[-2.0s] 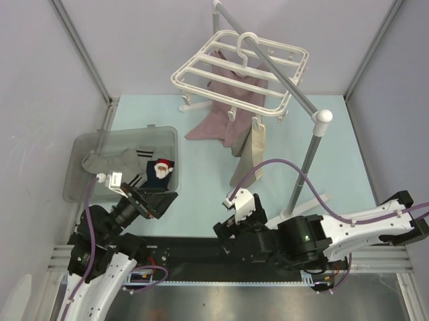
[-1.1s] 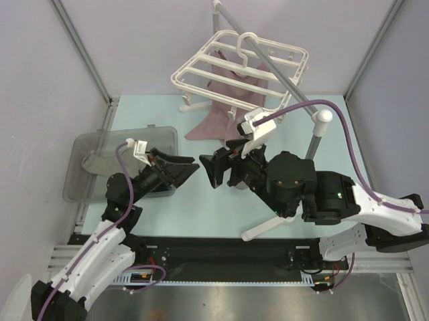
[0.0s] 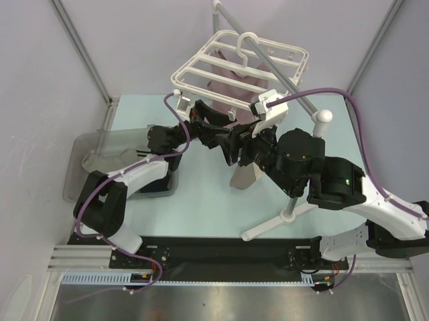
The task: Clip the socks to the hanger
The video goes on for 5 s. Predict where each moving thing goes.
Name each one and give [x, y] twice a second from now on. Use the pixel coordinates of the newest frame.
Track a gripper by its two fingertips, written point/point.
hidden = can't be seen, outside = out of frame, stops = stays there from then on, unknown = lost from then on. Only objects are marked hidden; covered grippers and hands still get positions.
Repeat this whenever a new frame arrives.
robot's left gripper: [236, 119]/[237, 130] [239, 115]/[239, 125] [232, 122]/[233, 128] [223, 114]/[227, 126] [220, 111]/[227, 130] [225, 106]/[233, 122] [233, 109]/[238, 121] [236, 114]/[238, 118] [234, 121]/[235, 124] [235, 127]/[236, 130] [235, 128]/[236, 130]
robot's right gripper: [218, 135]/[236, 126] [216, 139]/[234, 130] [215, 143]/[233, 133] [216, 144]/[234, 134] [218, 143]/[236, 134] [220, 144]/[238, 134] [222, 144]/[240, 135] [229, 138]/[245, 132] [230, 121]/[243, 120] stops

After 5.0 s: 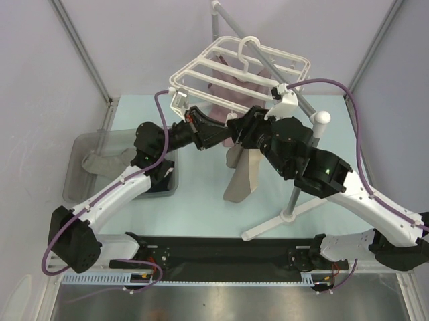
white clip hanger: [241, 78] [239, 76] [239, 75] [245, 71] [248, 69] [248, 69] stops
grey sock with black stripes: [127, 160] [127, 160] [127, 160] hidden hidden [127, 160] [127, 160] [127, 160] [129, 161] [149, 152] [184, 175]
robot's left gripper: [235, 128]/[236, 130] [236, 128]/[236, 130] [237, 128]/[237, 129] [217, 135]/[222, 142] [170, 164]/[185, 164] [135, 169]/[147, 161] [141, 147]/[146, 145] [142, 154]/[151, 151] [148, 151]/[148, 151] [148, 139]/[148, 139] [196, 161]/[196, 161]
robot's right gripper: [230, 120]/[240, 121] [230, 113]/[240, 115] [232, 112]/[240, 114] [239, 109]/[245, 110] [239, 110]/[245, 111] [239, 112]/[245, 113] [238, 113]/[243, 113] [237, 113]/[243, 113] stops

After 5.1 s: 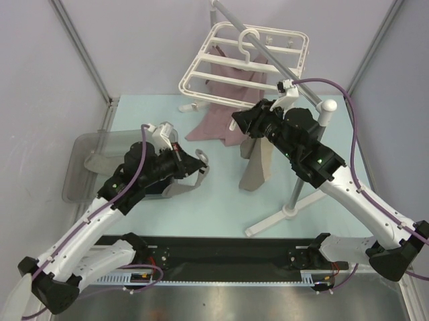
grey sock with black stripes: [189, 179] [214, 172] [223, 164] [227, 163] [227, 160] [230, 160] [234, 151] [240, 147] stops
robot's left gripper: [203, 162]/[203, 162] [220, 147]/[220, 147] [226, 140]/[226, 140] [228, 136]/[228, 136] [230, 133]/[230, 133] [231, 133]/[231, 133] [223, 139]/[232, 136] [193, 148]/[203, 149] [180, 121]/[195, 126] [190, 111]/[205, 119] [190, 105]/[197, 108]
robot's right gripper: [234, 114]/[239, 115] [234, 115]/[239, 115] [234, 115]/[239, 115] [233, 115]/[239, 115] [233, 115]/[238, 115] [230, 117]/[237, 117] [225, 126]/[239, 125] [232, 132]/[247, 130] [231, 140]/[245, 135] stops

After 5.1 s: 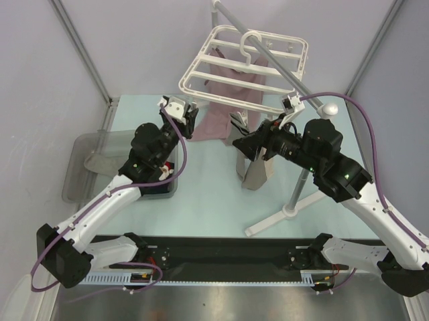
grey sock with black stripes: [239, 144] [240, 144] [246, 147] [250, 146] [253, 146] [253, 147] [254, 145] stops
robot's left gripper: [190, 105]/[197, 108] [197, 106]/[199, 108] [203, 112]/[206, 114] [207, 120]/[209, 121] [207, 120]/[209, 121] [207, 120]/[210, 121] [208, 120]/[210, 121] [201, 118]/[211, 123] [144, 130]/[160, 128] [128, 167]/[141, 154] [123, 186]/[131, 174]
robot's right gripper: [234, 141]/[247, 135] [231, 141]/[243, 135] [216, 127]/[226, 123] [204, 118]/[216, 115] [202, 116]/[213, 114] [204, 113]/[215, 112] [202, 112]/[212, 111] [208, 109]/[209, 109] [210, 110]/[211, 110] [212, 113]/[212, 113] [210, 114]/[210, 114]

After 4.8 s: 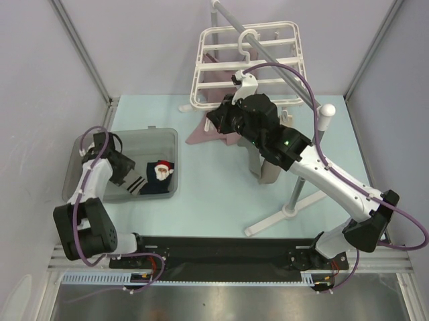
grey sock with black stripes: [115, 173] [115, 173] [120, 172] [141, 166] [170, 158] [186, 148] [184, 147] [185, 145] [188, 142] [215, 140] [223, 141]
robot's left gripper: [124, 181]/[131, 170] [129, 192]/[135, 183] [129, 181]/[129, 181] [134, 149]/[134, 149] [173, 146]/[173, 146] [183, 134]/[183, 134] [186, 129]/[186, 129] [187, 126]/[187, 126] [189, 124]/[189, 124] [192, 132]/[194, 122] [190, 138]/[199, 133]
robot's right gripper: [211, 114]/[211, 114] [210, 114]/[210, 114] [209, 115]/[209, 115] [208, 115]/[208, 115] [206, 114]/[207, 114] [206, 113]/[206, 113] [206, 114]/[206, 114] [206, 115]/[206, 115] [203, 117]/[211, 116] [202, 122]/[216, 121] [228, 134]/[245, 129]

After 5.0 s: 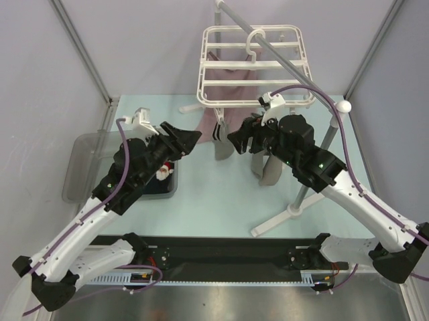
grey sock with black stripes: [257, 145] [260, 144] [263, 143] [262, 144] [261, 145] [260, 146] [259, 146] [269, 143] [282, 139] [282, 141] [282, 143]
grey sock with black stripes: [223, 141] [222, 142] [222, 143] [217, 145] [213, 147] [212, 146] [211, 145] [224, 150] [241, 157] [239, 156] [234, 153]
robot's left gripper: [189, 136]/[200, 132] [182, 115]/[198, 120] [195, 112]/[206, 120] [196, 108]/[206, 118] [196, 105]/[204, 116] [203, 106]/[206, 111] [205, 105]/[207, 108] [210, 119]/[213, 121] [219, 130]/[222, 131] [226, 134]/[230, 135] [221, 132]/[224, 133]
robot's right gripper: [230, 135]/[246, 129] [240, 134]/[256, 128] [231, 140]/[245, 133] [222, 135]/[234, 124] [219, 136]/[230, 126] [219, 136]/[230, 126] [218, 137]/[229, 127] [218, 136]/[228, 127] [222, 128]/[233, 122] [234, 131]/[243, 128] [233, 135]/[239, 134]

